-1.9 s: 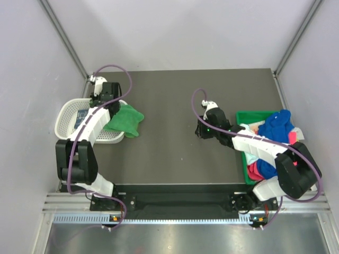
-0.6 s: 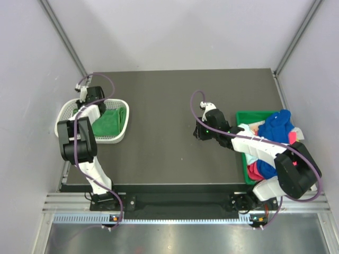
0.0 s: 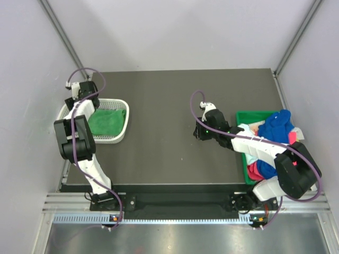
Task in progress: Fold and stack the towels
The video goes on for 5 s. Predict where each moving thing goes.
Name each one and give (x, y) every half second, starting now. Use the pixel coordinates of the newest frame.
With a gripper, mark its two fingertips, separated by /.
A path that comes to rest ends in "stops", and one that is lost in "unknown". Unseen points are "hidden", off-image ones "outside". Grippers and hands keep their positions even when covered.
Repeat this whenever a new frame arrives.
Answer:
pale mint towel: (250, 143) (250, 143) (250, 143) (250, 143) (249, 142) (249, 120) (236, 102) (208, 94) (191, 91) (186, 122) (187, 152)
robot's left gripper: (72, 118)/(81, 113) (90, 115)/(101, 108) (139, 112)/(154, 110) (151, 126)/(165, 129) (151, 129)/(164, 132) (151, 128)/(162, 130) (145, 115)/(158, 116) (130, 106)/(144, 104) (125, 100)/(137, 96) (130, 110)/(142, 107) (151, 124)/(161, 120)
robot's right gripper: (194, 134)/(197, 133) (197, 132)/(201, 132) (234, 113)/(245, 116) (249, 133)/(267, 141) (255, 138)/(256, 139) (257, 107)/(257, 107) (240, 60)/(240, 60) (200, 68)/(200, 68) (199, 35)/(199, 35) (185, 140)/(185, 140) (180, 162)/(188, 158)

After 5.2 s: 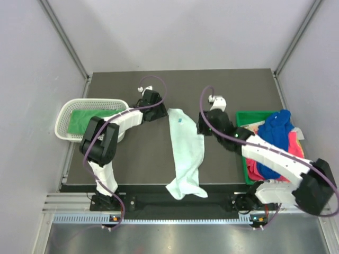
pale mint towel: (187, 153) (187, 153) (187, 153) (185, 153) (181, 153) stops
robot's left gripper: (158, 117)/(167, 113) (165, 114)/(173, 111) (169, 112)/(170, 112) (162, 112)/(162, 112) (154, 109)/(154, 109) (150, 128)/(150, 128) (149, 128)/(149, 128) (149, 129)/(149, 129) (147, 131)/(147, 131) (148, 134)/(148, 134) (151, 121)/(151, 121)
robot's right gripper: (197, 125)/(207, 125) (192, 116)/(201, 115) (192, 119)/(197, 118) (194, 119)/(198, 119) (188, 119)/(197, 119) (180, 123)/(184, 122) (180, 138)/(181, 137) (181, 137)/(187, 136) (182, 117)/(191, 116) (180, 117)/(188, 116) (180, 114)/(186, 113)

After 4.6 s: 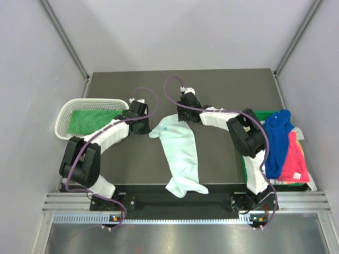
pale mint towel: (180, 153) (180, 153) (181, 147) (181, 141) (180, 141) (190, 136) (200, 131) (200, 133) stops
robot's left gripper: (148, 132)/(148, 132) (151, 120)/(151, 120) (151, 117)/(151, 117) (144, 100)/(144, 100) (137, 104)/(137, 104) (150, 89)/(150, 89) (157, 82)/(157, 82) (168, 89)/(171, 87) (173, 113)/(177, 112) (166, 144)/(173, 143) (171, 154)/(172, 154)
robot's right gripper: (180, 117)/(187, 116) (181, 114)/(186, 113) (189, 113)/(189, 113) (203, 94)/(203, 94) (210, 105)/(210, 105) (212, 86)/(213, 86) (208, 73)/(208, 73) (204, 94)/(204, 94) (214, 100)/(214, 100) (216, 98)/(216, 98) (214, 94)/(214, 94)

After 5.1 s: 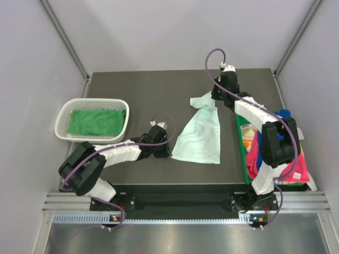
robot's left gripper: (171, 155)/(171, 155) (164, 159)/(168, 159) (167, 155)/(175, 155) (174, 153)/(178, 154) (177, 155)/(177, 155) (175, 154)/(182, 155) (179, 156)/(180, 156) (177, 158)/(177, 158) (173, 161)/(173, 161) (173, 156)/(173, 156) (175, 119)/(175, 119)
robot's right gripper: (213, 93)/(213, 93) (208, 87)/(216, 88) (218, 109)/(231, 111) (216, 152)/(226, 152) (216, 159)/(226, 160) (217, 159)/(220, 160) (219, 160)/(219, 160) (216, 158)/(222, 159) (215, 161)/(220, 162) (214, 154)/(214, 154) (222, 115)/(222, 115)

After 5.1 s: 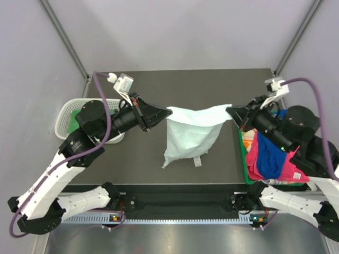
pale mint towel: (193, 131) (190, 130) (186, 116) (183, 113) (183, 118) (183, 121) (183, 123) (183, 124) stops
robot's left gripper: (171, 111)/(171, 111) (163, 100)/(163, 100) (168, 71)/(168, 71) (168, 86)/(168, 86) (163, 109)/(163, 109) (163, 118)/(163, 118) (162, 127)/(162, 127) (162, 129)/(162, 129) (161, 132)/(161, 132) (160, 137)/(160, 137) (162, 138)/(162, 138)
robot's right gripper: (227, 107)/(227, 107) (217, 96)/(217, 96) (205, 81)/(205, 81) (205, 86)/(205, 86) (202, 117)/(202, 117) (204, 117)/(204, 117) (204, 125)/(204, 125) (205, 127)/(205, 127) (204, 129)/(204, 129) (204, 134)/(204, 134) (205, 136)/(205, 136)

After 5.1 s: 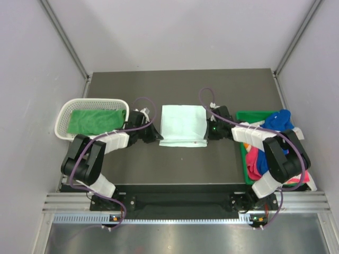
robot's left gripper: (162, 138)/(162, 138) (160, 142)/(161, 142) (157, 129)/(160, 128) (169, 107)/(172, 107) (167, 107)/(170, 106) (167, 106)/(170, 105) (164, 104)/(169, 102) (160, 101)/(165, 99) (159, 107)/(164, 106) stops
robot's right gripper: (205, 138)/(206, 138) (205, 139)/(207, 139) (205, 126)/(209, 126) (186, 107)/(188, 107) (185, 104)/(186, 105) (196, 103)/(197, 104) (204, 100)/(206, 101) (204, 103)/(208, 104) (201, 104)/(205, 105) stops

